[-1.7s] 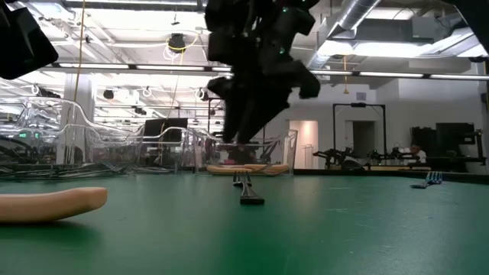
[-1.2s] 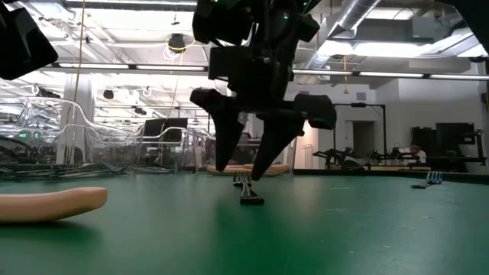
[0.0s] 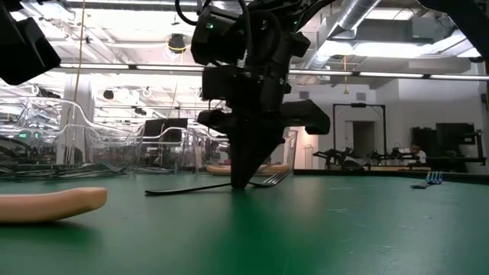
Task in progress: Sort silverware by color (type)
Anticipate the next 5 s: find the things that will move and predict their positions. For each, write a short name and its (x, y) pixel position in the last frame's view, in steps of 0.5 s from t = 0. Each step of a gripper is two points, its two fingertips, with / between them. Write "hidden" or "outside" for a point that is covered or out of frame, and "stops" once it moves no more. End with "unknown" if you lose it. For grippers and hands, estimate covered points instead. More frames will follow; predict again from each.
black fork: (220, 185) (201, 170) (182, 154) (163, 134) (147, 95) (131, 55) (132, 57) (133, 58) (134, 60) (111, 63) (89, 67)
robot's left gripper: (36, 69)/(18, 49) (38, 68)/(21, 48) (31, 63)/(14, 41) (60, 33)/(49, 11) outside outside outside outside outside stops
robot's right gripper: (246, 209)/(244, 208) (209, 186)/(209, 186) (192, 171)/(192, 171) (186, 150)/(186, 150) (162, 132)/(162, 132) (134, 63)/(134, 64) (138, 57)/(139, 57) (147, 44)/(148, 44) (133, 54)/(134, 55) (111, 62)/(112, 63) (89, 61)/(90, 62)

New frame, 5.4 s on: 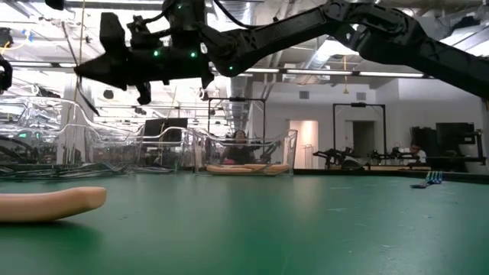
black fork: (78, 70) (81, 76) (80, 76) (98, 88) (129, 98) (123, 95) (93, 98) (95, 109) (96, 108) (95, 106) (88, 134)
robot's right gripper: (78, 65)/(79, 66) (82, 80)/(82, 80) (81, 79)/(82, 79) (95, 94)/(95, 94) (127, 86)/(127, 86) (131, 97)/(131, 97) (116, 102)/(116, 101) (117, 107)/(117, 107) (115, 107)/(114, 106) (116, 108)/(113, 104) (116, 108)/(111, 99)

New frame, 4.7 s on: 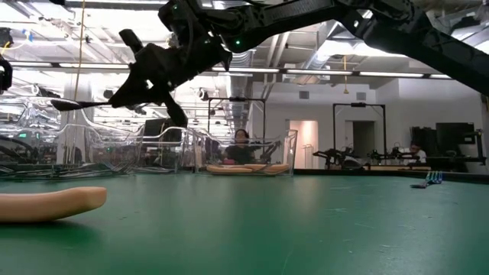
black fork: (95, 105) (84, 149) stops
robot's right gripper: (115, 107)/(112, 103) (117, 109)/(112, 99) (133, 56)/(137, 52) outside outside outside (373, 31)/(380, 35) (380, 43)/(391, 47) (288, 25)/(297, 37) (191, 13)/(201, 31) (143, 20)/(154, 38)

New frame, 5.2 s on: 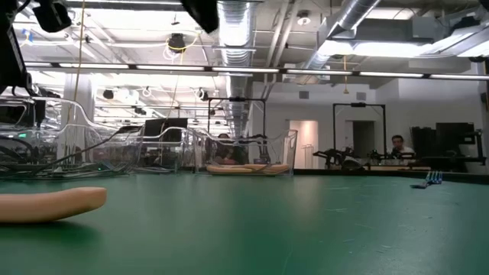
iridescent blue fork: (428, 181) (428, 181) (428, 181) (428, 181) (428, 181) (428, 181) (428, 181) (428, 181) (428, 182) (425, 183) (390, 176)
robot's left gripper: outside outside outside outside outside (98, 2)/outside stops
robot's right gripper: outside/(119, 14) outside/(119, 17) (335, 75)/(343, 76) (432, 83)/(448, 84) (438, 139)/(460, 138) (415, 168)/(452, 169) (415, 182)/(451, 186) (422, 193)/(452, 194) (428, 192)/(442, 192) (424, 189)/(429, 190) (389, 183)/(390, 183)

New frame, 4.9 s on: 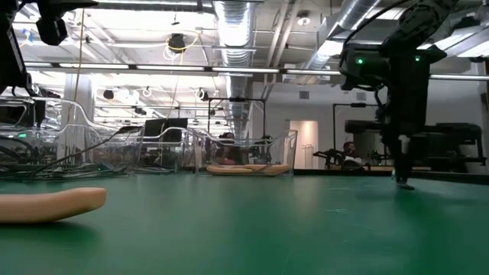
iridescent blue fork: (402, 182) (341, 155) (290, 116) (246, 71) (197, 37) (165, 61) (164, 90) (171, 113) (171, 121) (168, 122) (163, 121)
robot's left gripper: (98, 2)/outside (98, 2)/outside (98, 2)/outside (99, 6)/outside (101, 11)/outside (101, 12)/outside (101, 13)/outside (101, 13)/outside (101, 14)/(101, 2) stops
robot's right gripper: (400, 184)/(401, 184) (337, 165)/(338, 165) (291, 117)/(291, 117) (246, 34)/(247, 35) (198, 33)/(198, 34) (159, 52)/(159, 52) (165, 86)/(165, 86) (169, 116)/(170, 117) (175, 121)/(176, 121) (174, 120)/(174, 120) (164, 122)/(164, 122)

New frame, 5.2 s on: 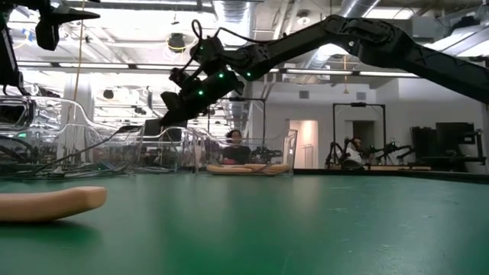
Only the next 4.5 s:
iridescent blue fork: (160, 120) (158, 125) (159, 141) (159, 154) (159, 161) stops
robot's right gripper: (161, 123)/(161, 123) (158, 131)/(158, 131) (161, 132)/(162, 132) (159, 131)/(164, 132) (157, 117)/(167, 118) (165, 74)/(173, 77) (162, 4)/(169, 12) outside outside outside

